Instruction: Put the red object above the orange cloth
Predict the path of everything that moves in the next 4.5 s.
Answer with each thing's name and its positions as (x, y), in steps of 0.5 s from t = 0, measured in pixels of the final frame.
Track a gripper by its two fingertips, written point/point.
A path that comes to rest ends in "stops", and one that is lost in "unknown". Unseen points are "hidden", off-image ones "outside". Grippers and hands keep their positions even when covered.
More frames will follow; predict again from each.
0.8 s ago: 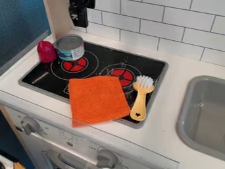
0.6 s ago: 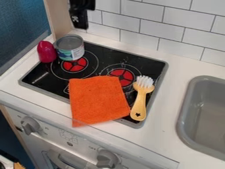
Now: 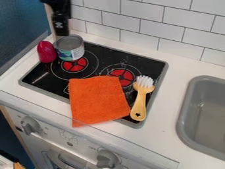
red egg-shaped object: (47, 52) (47, 52) (47, 52) (47, 52) (47, 44) (48, 35) (55, 34) (74, 45) (92, 56) (107, 65)
black robot gripper: (62, 36)/(66, 26) (45, 41)/(48, 31) (44, 48)/(48, 38) (44, 54)/(48, 44) (44, 49)/(48, 39) (45, 40)/(48, 31) (52, 39)/(55, 31) (70, 50)/(73, 41) (88, 60)/(92, 52) (102, 69)/(107, 60)

